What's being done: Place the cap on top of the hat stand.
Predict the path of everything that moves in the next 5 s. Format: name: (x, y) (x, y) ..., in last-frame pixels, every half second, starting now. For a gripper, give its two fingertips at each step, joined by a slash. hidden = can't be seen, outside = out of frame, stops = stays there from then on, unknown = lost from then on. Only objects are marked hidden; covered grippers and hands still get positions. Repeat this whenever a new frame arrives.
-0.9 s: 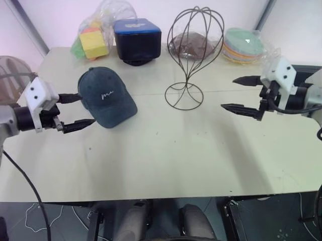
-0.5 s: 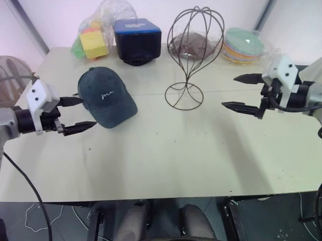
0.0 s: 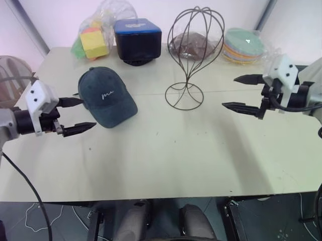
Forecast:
dark teal baseball cap: (106, 96) (106, 96) (109, 96) (112, 95) (114, 93) (109, 90) (110, 88) (121, 55) (132, 22) (152, 1) (185, 5)
left gripper: (85, 101)/(97, 123) (82, 98)/(96, 121) (92, 101)/(105, 121) (101, 105)/(114, 121) (108, 105)/(121, 118) (110, 107)/(115, 111) (108, 107)/(111, 111) (113, 72)/(116, 76) (118, 36)/(122, 41) (137, 9)/(141, 14) (168, 17)/(170, 22)
right gripper: (233, 80)/(221, 104) (233, 80)/(221, 104) (225, 85)/(213, 109) (217, 91)/(205, 114) (213, 94)/(201, 116) (214, 92)/(201, 115) (215, 92)/(202, 115) (241, 77)/(225, 95) (268, 61)/(247, 75) (286, 61)/(263, 71) (291, 73)/(268, 79)

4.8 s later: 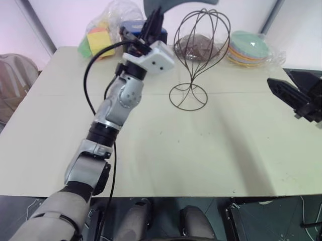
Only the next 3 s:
dark teal baseball cap: (177, 1) (196, 12) (207, 27) (204, 44) (203, 51) (200, 50) (197, 46)
left gripper: (160, 7)/(164, 13) (178, 32)/(180, 37) (188, 55)/(189, 61) (186, 75)/(187, 81) (186, 84)/(190, 97) (175, 83)/(185, 103) (144, 61)/(160, 84)
right gripper: (290, 72)/(267, 79) (292, 74)/(270, 80) (294, 75)/(272, 81) (293, 75)/(271, 81) (290, 75)/(268, 81) (281, 77)/(259, 88) (267, 83)/(245, 103)

